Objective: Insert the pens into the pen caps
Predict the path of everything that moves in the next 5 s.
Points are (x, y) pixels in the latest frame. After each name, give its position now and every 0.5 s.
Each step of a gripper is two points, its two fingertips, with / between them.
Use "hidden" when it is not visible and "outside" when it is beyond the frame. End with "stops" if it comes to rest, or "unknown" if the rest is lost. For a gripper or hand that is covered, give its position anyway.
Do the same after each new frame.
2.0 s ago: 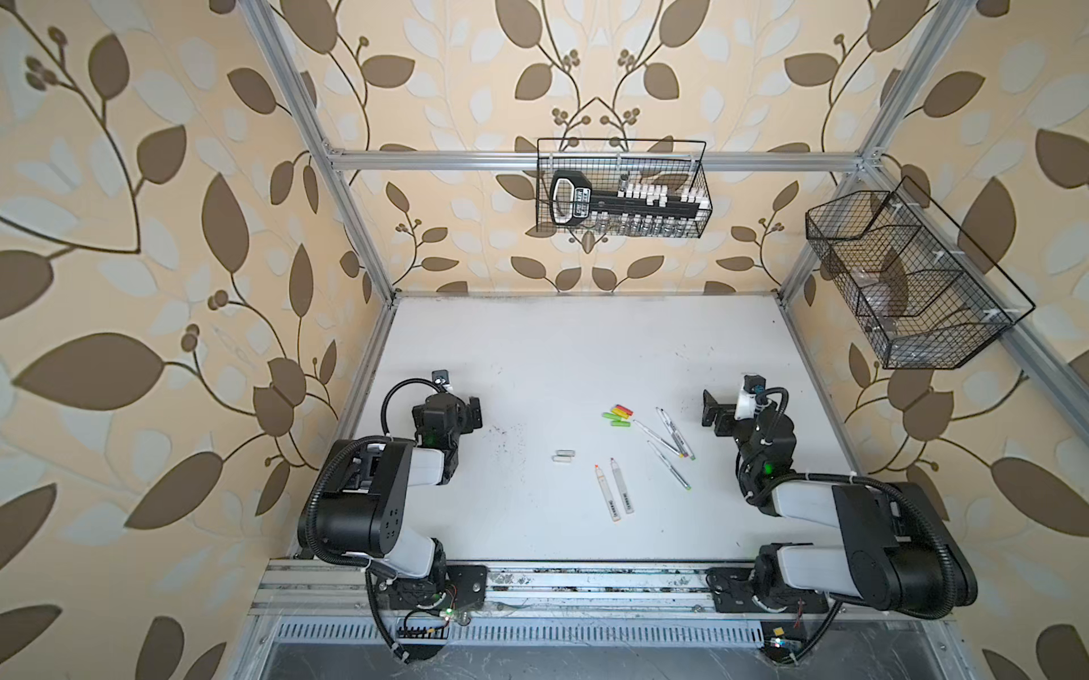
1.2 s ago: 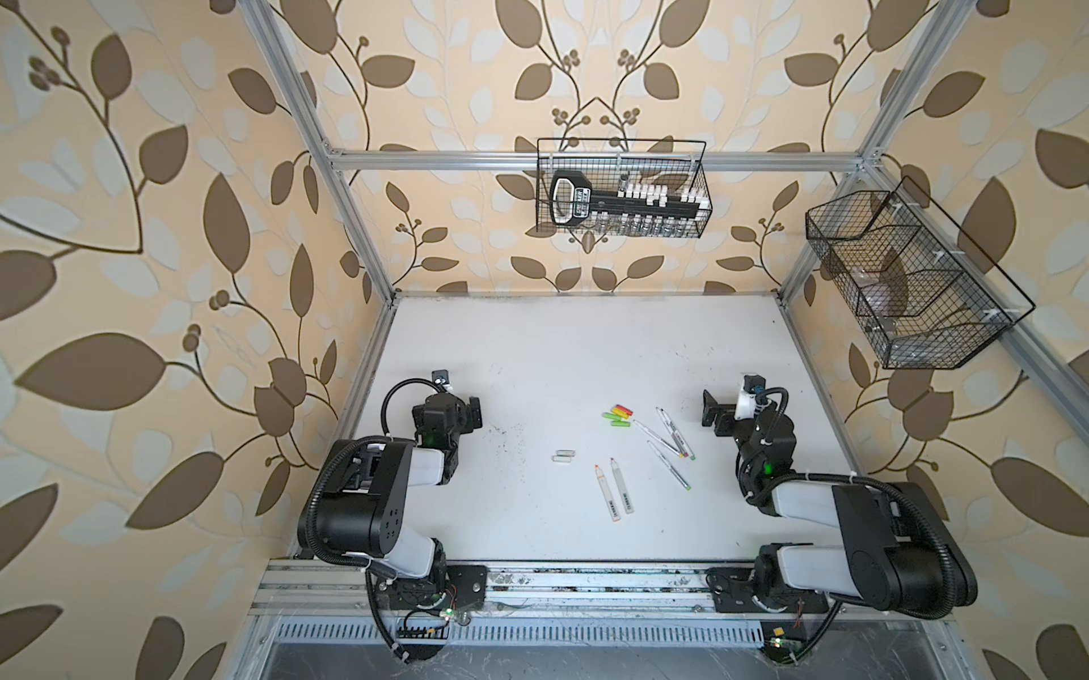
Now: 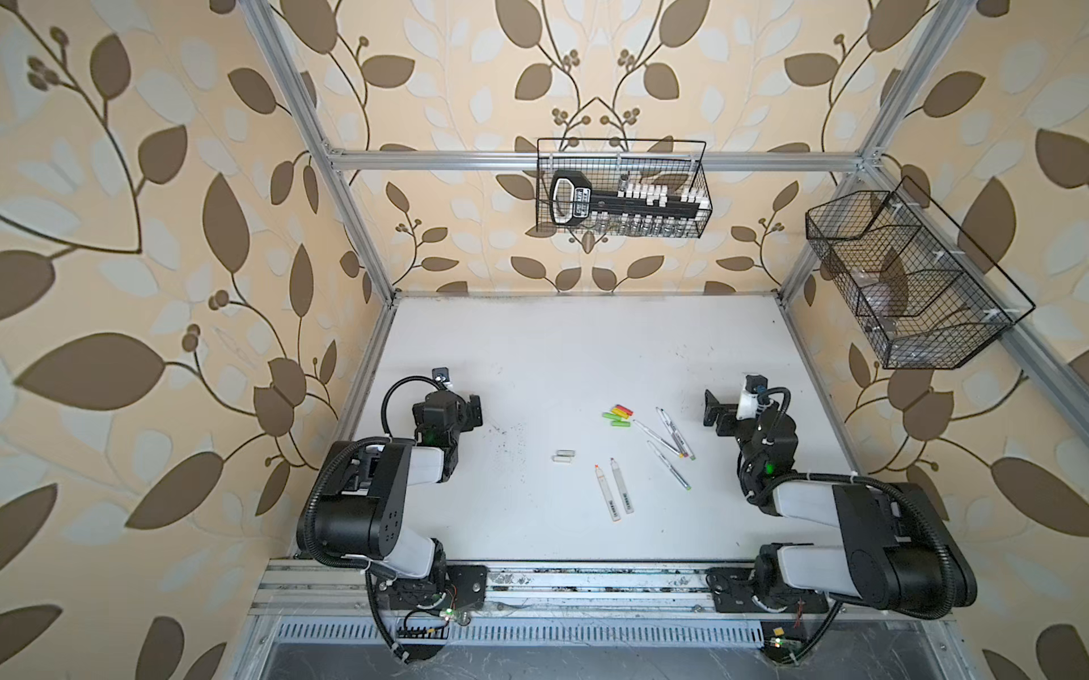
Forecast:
left gripper: (476, 415)/(442, 415) (475, 394)/(441, 396) (485, 394)/(461, 384) (499, 408)/(482, 396) (510, 418)/(498, 407) (507, 418)/(496, 408) (503, 417)/(493, 407) (501, 416)/(490, 406) (500, 416)/(490, 406) (508, 413)/(496, 403) (538, 410)/(523, 399)
right gripper: (706, 413)/(740, 413) (698, 406)/(732, 406) (659, 406)/(687, 399) (629, 420)/(652, 412) (603, 435)/(620, 425) (587, 450)/(600, 439) (573, 454)/(583, 444) (566, 455)/(575, 446) (568, 456)/(572, 450) (569, 453)/(573, 448) (578, 446)/(581, 441)

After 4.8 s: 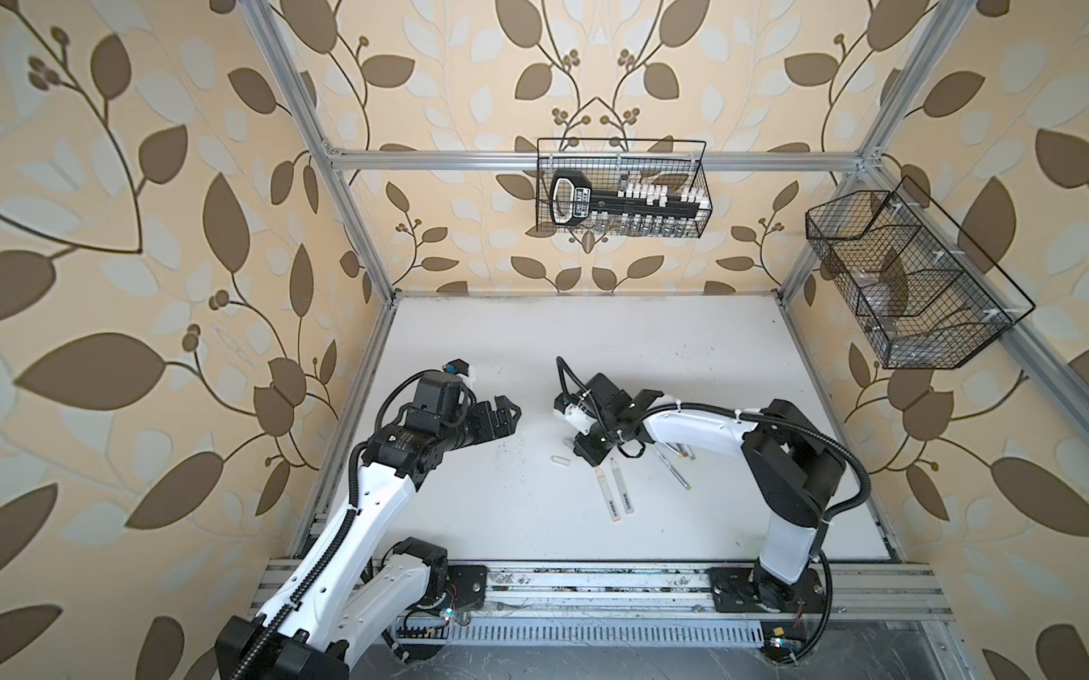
white highlighter pen: (621, 486) (621, 486) (621, 486) (621, 486) (621, 486) (621, 486) (621, 486) (621, 486) (621, 485) (612, 465) (598, 454)
clear pen cap: (572, 444) (584, 435) (589, 430) (589, 428) (587, 428) (578, 424) (546, 411) (542, 411) (542, 413) (554, 420) (559, 418)
left gripper: (521, 411)/(505, 399) (564, 408)/(549, 397) (588, 416)/(578, 409) (590, 424)/(587, 420) (587, 424)/(586, 421) (576, 421)/(574, 417) (544, 410)/(542, 406) (540, 410)/(538, 406) (539, 411)/(538, 408) (552, 417)/(550, 413) (557, 414)/(555, 411)
right gripper: (573, 449)/(577, 444) (586, 442)/(587, 436) (589, 439)/(589, 435) (589, 439)/(590, 433) (589, 439)/(593, 430) (593, 447)/(601, 436) (604, 478)/(618, 468) (610, 486)/(626, 479) (615, 487)/(625, 481) (608, 471)/(615, 466) (599, 465)/(605, 460)

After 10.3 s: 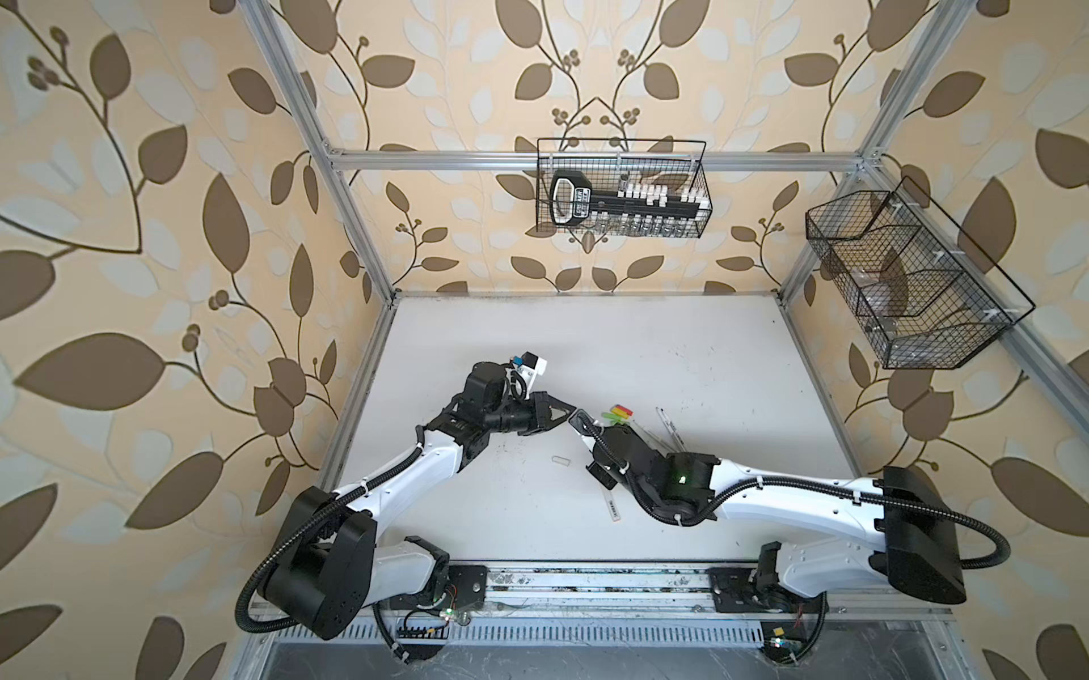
white highlighter pen: (590, 442) (595, 442) (600, 442) (600, 442) (596, 442) (596, 441) (597, 441) (598, 439) (596, 425) (587, 397) (582, 384)
clear pen cap: (575, 415) (580, 416) (584, 418) (585, 418) (581, 418) (581, 418) (583, 417) (584, 417) (581, 407) (575, 381) (572, 369)
left gripper: (575, 411)/(573, 408) (579, 413)/(577, 410) (583, 414)/(581, 411) (583, 415)/(581, 412) (579, 416)/(578, 413) (580, 415)/(578, 412) (581, 414)/(579, 411) (583, 419)/(580, 412) (574, 423)/(567, 414) (547, 421)/(535, 411) (532, 429)/(516, 417)
right gripper: (594, 459)/(601, 454) (598, 458)/(605, 453) (603, 457)/(610, 452) (604, 457)/(610, 452) (601, 457)/(608, 452) (601, 457)/(608, 452) (602, 456)/(609, 451) (603, 454)/(610, 448) (598, 434)/(605, 429) (584, 402)/(591, 397) (612, 384)/(620, 382)

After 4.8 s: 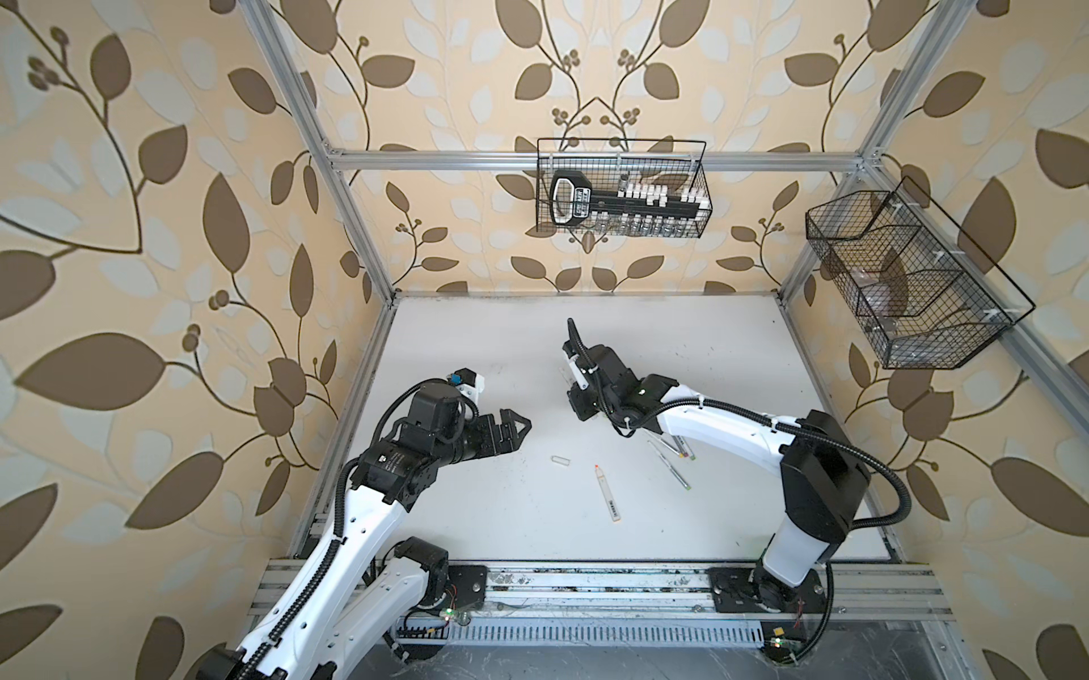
white highlighter pen: (582, 384) hidden hidden (738, 396) stops
clear pen cap: (572, 369) hidden hidden hidden (733, 381) stops
left gripper: (531, 425)/(516, 413) (533, 434)/(517, 422) (536, 435)/(521, 423) (533, 433)/(518, 421) (521, 428)/(507, 416) (499, 428)/(487, 416) (494, 428)/(482, 416) (493, 428)/(482, 416) (493, 428)/(482, 416) (494, 428)/(483, 416) (502, 428)/(489, 415)
right gripper: (577, 389)/(585, 386) (661, 378)/(670, 376) (703, 385)/(716, 384) (698, 400)/(714, 398) (623, 427)/(640, 420) (577, 466)/(592, 455) (559, 469)/(570, 458) stops

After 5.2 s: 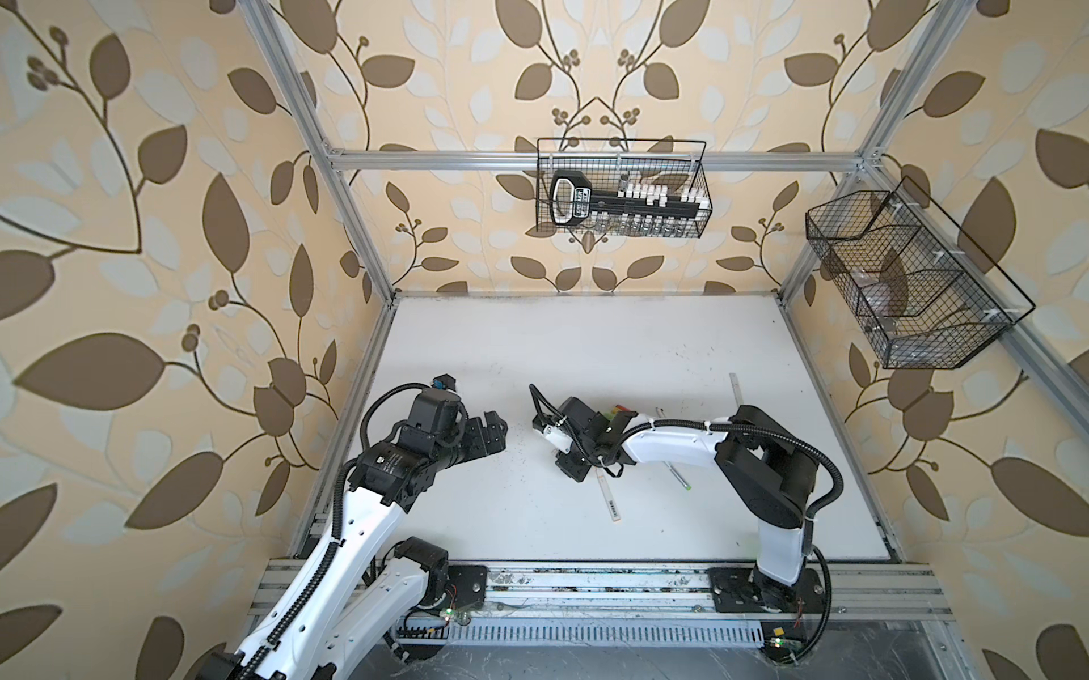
clear pen cap: (558, 461) (555, 449) (553, 447) (542, 439) (536, 429) (534, 425) (533, 423) (532, 422) (523, 426) (507, 432) (507, 432)
left gripper: (507, 428)/(493, 415) (528, 435)/(511, 422) (533, 430)/(514, 416) (533, 422)/(517, 412) (529, 413)/(519, 408) (532, 413)/(528, 410) (531, 415)/(529, 412) (530, 417)/(528, 414) (522, 421)/(520, 418) (505, 425)/(504, 422) (505, 425)/(504, 422)
right gripper: (561, 464)/(565, 459) (556, 454)/(560, 449) (555, 452)/(558, 447) (543, 445)/(547, 440) (539, 437)/(542, 432) (536, 432)/(539, 428) (534, 432)/(538, 428) (534, 433)/(541, 425) (541, 446)/(555, 433) (579, 480)/(595, 469) (596, 495)/(614, 486)

